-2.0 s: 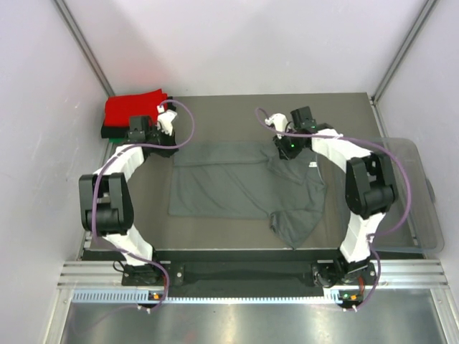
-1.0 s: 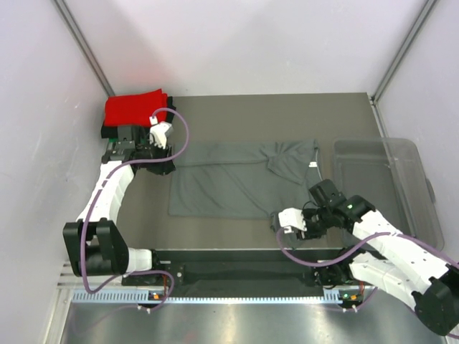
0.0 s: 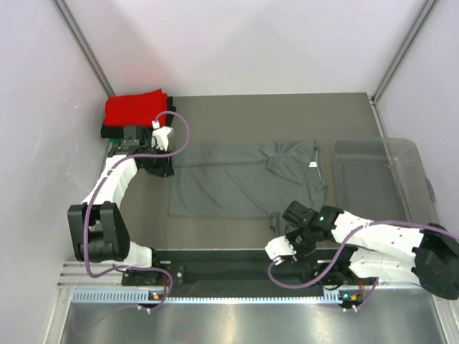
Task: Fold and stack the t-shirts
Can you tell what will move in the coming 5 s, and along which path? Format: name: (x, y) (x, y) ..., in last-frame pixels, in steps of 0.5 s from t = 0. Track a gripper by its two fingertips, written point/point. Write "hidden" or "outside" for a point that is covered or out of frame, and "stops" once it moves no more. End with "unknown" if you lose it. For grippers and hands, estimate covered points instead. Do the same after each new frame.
grey t-shirt: (251, 184) (251, 184) (251, 184) (251, 184) (251, 184) (251, 182) (249, 177) (248, 172) (247, 168) stops
robot's left gripper: (170, 172)/(174, 174) (167, 184)/(171, 185) (165, 203)/(173, 206) (166, 210)/(175, 213) (170, 215)/(175, 216) (173, 216)/(173, 216) (168, 200)/(168, 200) (169, 187)/(169, 187) (173, 176)/(173, 176) (173, 173)/(173, 173) (170, 167)/(175, 168)
robot's right gripper: (297, 252)/(293, 246) (294, 238)/(294, 238) (297, 230)/(297, 230) (296, 229)/(296, 229) (295, 229)/(295, 229) (297, 222)/(297, 222) (302, 200)/(302, 200) (303, 169)/(303, 169) (300, 146)/(300, 146) (299, 142)/(299, 142) (298, 137)/(301, 133)

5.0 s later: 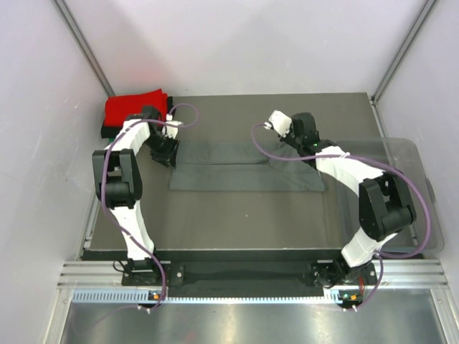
grey t-shirt: (247, 166) (247, 166) (247, 166) (247, 166) (247, 166) (247, 168) (247, 176) (247, 176) (247, 176) (247, 172) (249, 162)
robot's left gripper: (169, 166)/(175, 168) (169, 162)/(176, 165) (173, 184)/(181, 193) (178, 185)/(184, 194) (180, 189)/(180, 189) (179, 195)/(179, 195) (174, 211)/(174, 211) (175, 212)/(175, 212) (175, 212)/(175, 212) (191, 215)/(191, 215) (220, 217)/(220, 217)
robot's right gripper: (299, 136)/(302, 132) (302, 136)/(310, 128) (298, 162)/(305, 155) (297, 164)/(304, 157) (301, 166)/(308, 159) (306, 159)/(314, 153) (309, 154)/(316, 149) (308, 163)/(313, 159) (309, 161)/(309, 161) (302, 139)/(302, 139) (288, 121)/(288, 121)

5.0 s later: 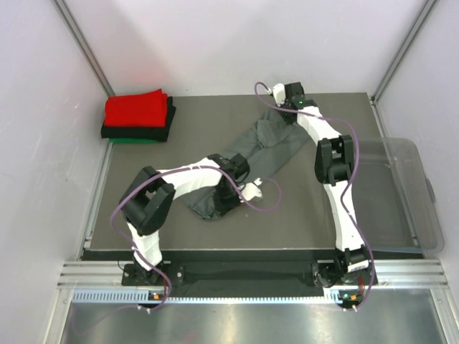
grey t-shirt: (250, 161) (250, 170) (251, 169) (252, 169) (252, 169) (252, 169) (252, 169) (252, 169) (253, 163) (257, 151) (257, 146)
robot's left gripper: (222, 217)/(222, 217) (249, 231)/(249, 231) (265, 227)/(265, 227) (266, 210)/(267, 222) (198, 163)/(207, 166) (195, 199)/(205, 198) (202, 211)/(210, 209) (208, 214)/(213, 214) (211, 213)/(211, 213) (224, 168)/(224, 168) (233, 150)/(233, 150)
robot's right gripper: (287, 120)/(287, 120) (271, 108)/(271, 108) (266, 100)/(266, 100) (272, 101)/(284, 92) (278, 136)/(292, 132) (272, 226)/(281, 233) (264, 223)/(271, 229) (255, 226)/(260, 230) (258, 224)/(258, 224) (273, 190)/(273, 190) (277, 167)/(277, 167)

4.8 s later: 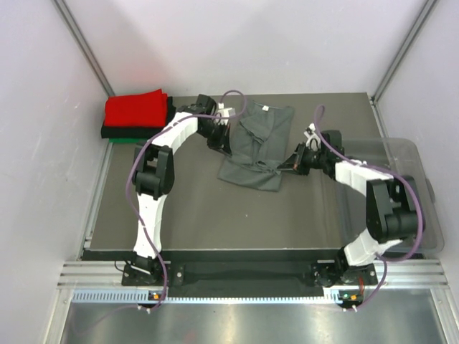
robot's left gripper: (231, 155)/(231, 155) (236, 142)/(236, 142) (233, 141)/(234, 141) (217, 142)/(230, 143) (212, 166)/(223, 163) (220, 172)/(229, 168) (227, 175)/(227, 175) (226, 173)/(226, 173) (228, 169)/(228, 169) (228, 170)/(228, 170) (237, 147)/(237, 147)
robot's right gripper: (278, 168)/(278, 168) (277, 162)/(277, 162) (275, 154)/(280, 156) (281, 156)/(287, 159) (279, 180)/(286, 186) (272, 182)/(279, 187) (274, 183)/(275, 184) (275, 162)/(275, 162) (281, 165)/(281, 165) (287, 176)/(287, 176) (283, 149)/(283, 149)

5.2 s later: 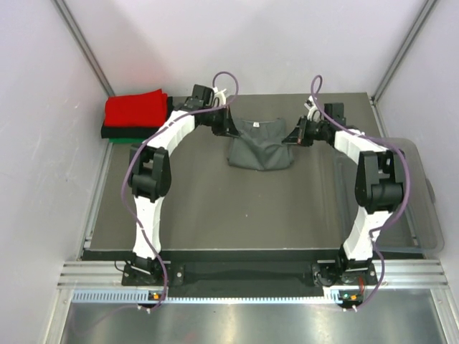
grey t-shirt: (260, 145) (259, 140) (258, 135) (258, 135) (258, 135) (258, 135) (250, 135) (226, 133) (192, 124) (174, 111) (164, 103)
robot's left gripper: (239, 136)/(239, 136) (235, 124)/(235, 124) (229, 117)/(237, 116) (214, 127)/(225, 122) (225, 135)/(233, 129) (238, 137)/(241, 133) (238, 136)/(238, 136) (209, 122)/(209, 122) (180, 112)/(180, 112) (163, 94)/(163, 94) (152, 85)/(152, 85)
robot's right gripper: (283, 142)/(283, 142) (282, 122)/(282, 122) (278, 116)/(280, 117) (278, 117)/(282, 118) (277, 132)/(280, 133) (276, 133)/(280, 135) (283, 133)/(287, 133) (296, 149)/(302, 145) (299, 160)/(305, 156) (304, 159)/(310, 156) (307, 160)/(313, 157)

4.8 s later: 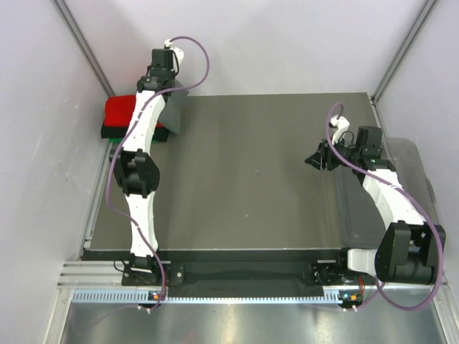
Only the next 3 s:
grey t-shirt: (169, 105) (157, 100) (146, 97) (138, 97) (133, 100) (133, 103) (133, 104)
robot's left gripper: (155, 86)/(155, 86) (146, 86)/(146, 86) (129, 83)/(129, 83) (125, 86)/(125, 86) (115, 87)/(116, 87) (137, 82)/(157, 91) (166, 103)/(192, 111)
robot's right gripper: (306, 160)/(312, 157) (306, 161)/(312, 158) (306, 162)/(312, 159) (306, 162)/(311, 159) (305, 163)/(311, 160) (305, 163)/(311, 160) (316, 148)/(338, 139)

